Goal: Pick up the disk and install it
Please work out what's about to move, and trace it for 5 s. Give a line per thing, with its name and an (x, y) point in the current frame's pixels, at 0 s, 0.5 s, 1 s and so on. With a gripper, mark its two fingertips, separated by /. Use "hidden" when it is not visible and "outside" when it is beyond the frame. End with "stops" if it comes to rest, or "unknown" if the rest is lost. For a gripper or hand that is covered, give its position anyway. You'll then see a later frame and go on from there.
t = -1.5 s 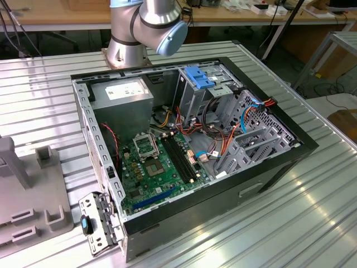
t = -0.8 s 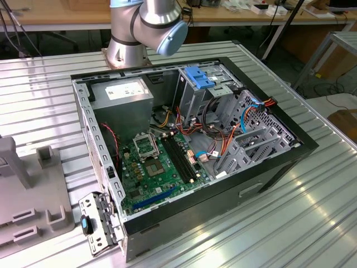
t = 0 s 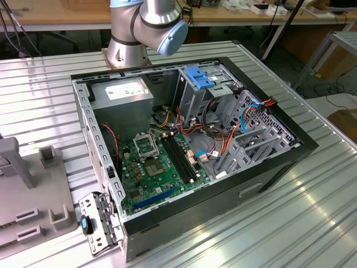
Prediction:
hard disk in blue caddy: (0, 154) (0, 154) (0, 154) (0, 154) (0, 154) (0, 153) (0, 153) (0, 151) (0, 149) (0, 144) hidden

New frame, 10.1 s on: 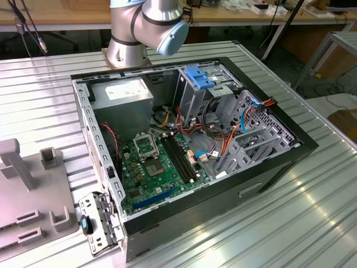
hard disk in blue caddy: hidden hidden (0, 53) (7, 50) (18, 47) (33, 46) (54, 44) (74, 42) (93, 41) (109, 40) (118, 41)
gripper: outside outside outside outside outside outside (29, 5)/(31, 15) (58, 5)/(62, 14) (80, 5)/(84, 13) (96, 4)/(101, 13) (108, 4)/(114, 13)

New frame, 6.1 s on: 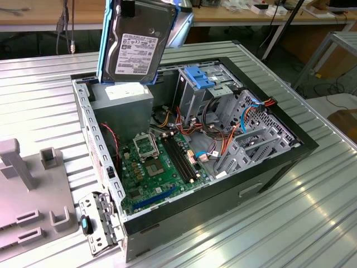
hard disk in blue caddy: (137, 42) (145, 45) (154, 48) (163, 51) (172, 54) (176, 55) (176, 55) (176, 55) (180, 54) (187, 52) (194, 50)
gripper: (126, 9)/(132, 17) (137, 13)/(144, 21) (145, 16)/(151, 25) (153, 19)/(161, 28) (165, 22)/(173, 31) (167, 23)/(175, 32) (168, 23)/(176, 32) (168, 23)/(176, 32) (168, 23)/(176, 32) (174, 23)/(182, 32) (183, 21)/(191, 30)

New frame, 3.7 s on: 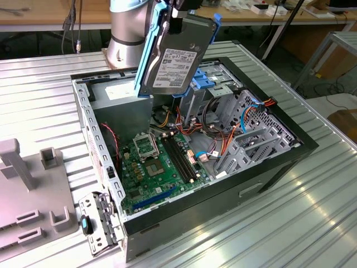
hard disk in blue caddy: (176, 55) (183, 53) (190, 51) (195, 50) (198, 50) (202, 49) (210, 46) (216, 44) (219, 43) (222, 42) (225, 40)
gripper: (168, 23)/(176, 32) (170, 23)/(178, 32) (177, 22)/(185, 31) (185, 21)/(194, 30) (192, 19)/(200, 28) (201, 16)/(209, 24) (208, 13)/(217, 21) (213, 10)/(222, 18) (215, 10)/(224, 18) (221, 6)/(231, 15) (221, 6)/(231, 14)

